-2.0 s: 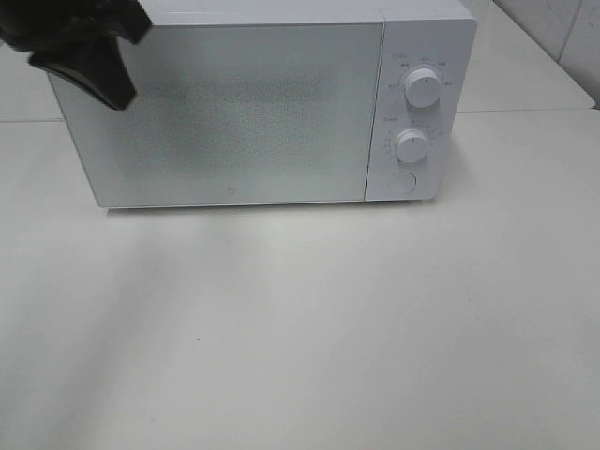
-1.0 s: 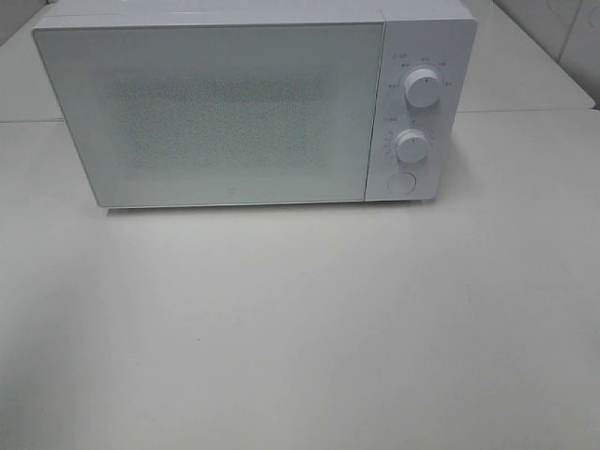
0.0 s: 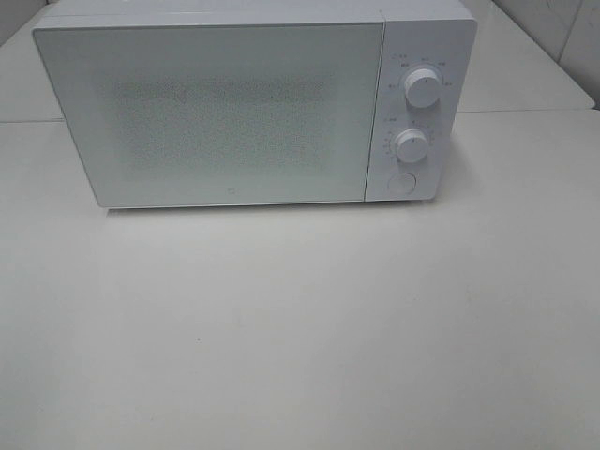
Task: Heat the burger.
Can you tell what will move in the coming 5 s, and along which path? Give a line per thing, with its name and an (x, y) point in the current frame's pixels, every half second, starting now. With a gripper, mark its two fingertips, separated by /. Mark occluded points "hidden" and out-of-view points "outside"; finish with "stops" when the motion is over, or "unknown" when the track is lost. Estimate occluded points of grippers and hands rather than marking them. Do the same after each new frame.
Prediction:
right gripper: outside outside outside outside outside (553, 92)/(582, 86) (501, 100)/(529, 95) (448, 108)/(476, 103) (414, 130)/(443, 130) (405, 145)/(439, 147) (389, 155)/(429, 156)

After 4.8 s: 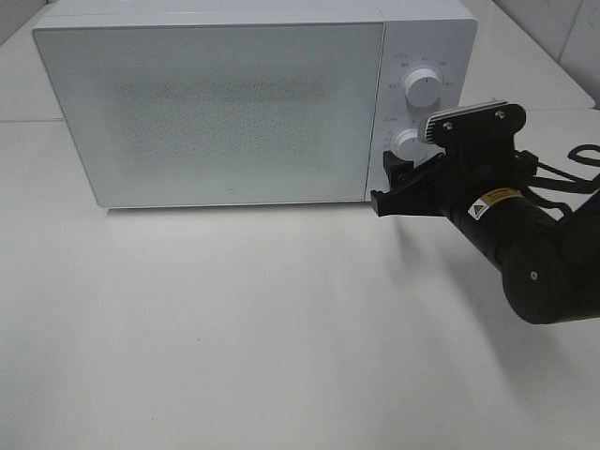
right gripper: (389, 160)/(427, 161) (390, 148)/(432, 149) (390, 143)/(433, 143) (388, 145)/(432, 146) (388, 152)/(431, 152) (391, 155)/(429, 155) (395, 154)/(427, 154) (396, 148)/(427, 157) (400, 143)/(419, 160) (405, 138)/(411, 163) (409, 133)/(404, 165)

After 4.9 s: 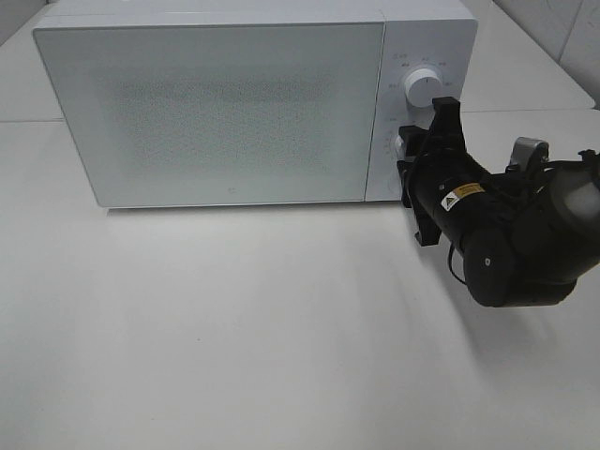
right gripper: (409, 134)/(405, 166) (409, 131)/(399, 162) (380, 142)/(386, 159) (352, 174)/(385, 180) (412, 199)/(449, 217) (506, 217)/(560, 219) (592, 197)/(598, 199) outside outside outside outside

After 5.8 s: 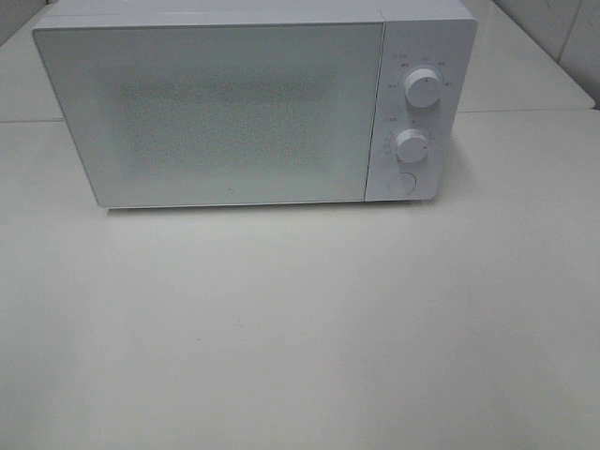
right gripper: outside outside outside outside (550, 75)/(555, 75) (476, 134)/(482, 134) (418, 167)/(424, 168) (410, 182)/(414, 185) (411, 189)/(413, 193) (409, 189)/(411, 194) (406, 190)/(408, 195)

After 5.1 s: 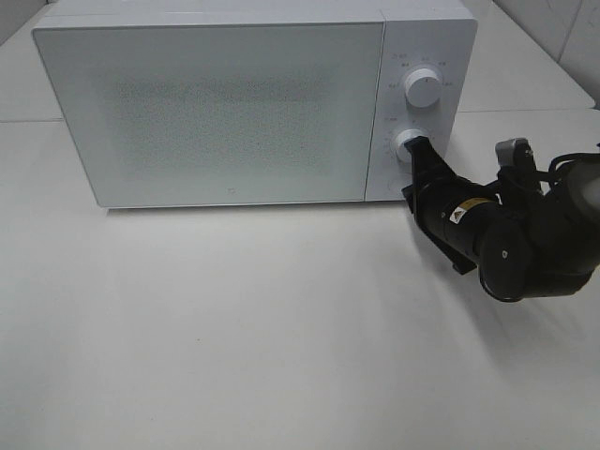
white microwave door: (217, 115) (217, 115) (217, 115) (217, 115) (217, 115) (217, 120) (205, 146) (168, 186) (147, 200) (134, 208) (134, 208)
right gripper: (406, 190)/(408, 195) (402, 186)/(404, 191) (398, 182)/(400, 186) (396, 181)/(398, 185) (395, 183)/(397, 188) (393, 183)/(395, 187) (394, 182)/(396, 187) (393, 182)/(395, 186) (388, 183)/(393, 185) (389, 190)/(395, 192) (420, 214)/(426, 216)

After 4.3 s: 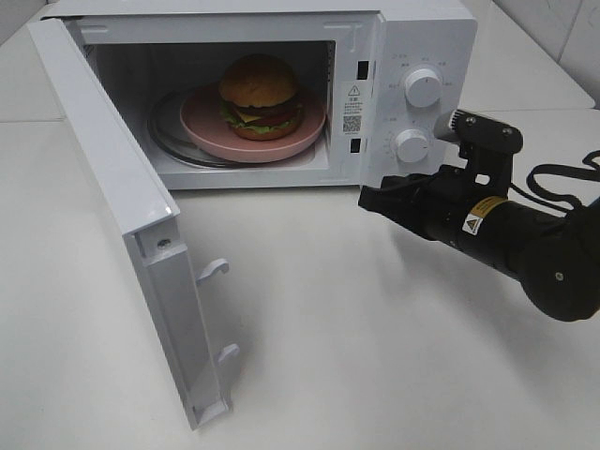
right gripper: (385, 184)/(391, 185) (396, 201)/(400, 203) (457, 235)/(464, 235) (464, 222)/(489, 217) (552, 206)/(559, 205) (598, 206)/(598, 206) outside outside outside outside outside

